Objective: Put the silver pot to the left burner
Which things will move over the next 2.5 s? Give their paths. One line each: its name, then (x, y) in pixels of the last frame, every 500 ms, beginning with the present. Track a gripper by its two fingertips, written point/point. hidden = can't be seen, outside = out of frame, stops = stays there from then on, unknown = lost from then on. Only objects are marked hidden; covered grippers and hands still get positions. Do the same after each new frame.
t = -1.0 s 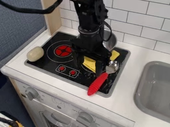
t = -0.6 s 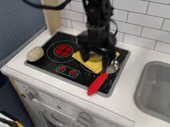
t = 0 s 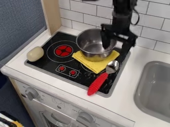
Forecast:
silver pot: (96, 45) (97, 45) (87, 40) (73, 34) (65, 35) (58, 37)
black robot gripper: (105, 48)/(124, 54) (108, 54)/(117, 61) (101, 43)/(104, 47) (86, 35)/(90, 38) (77, 35)/(84, 38) (67, 35)/(78, 39)

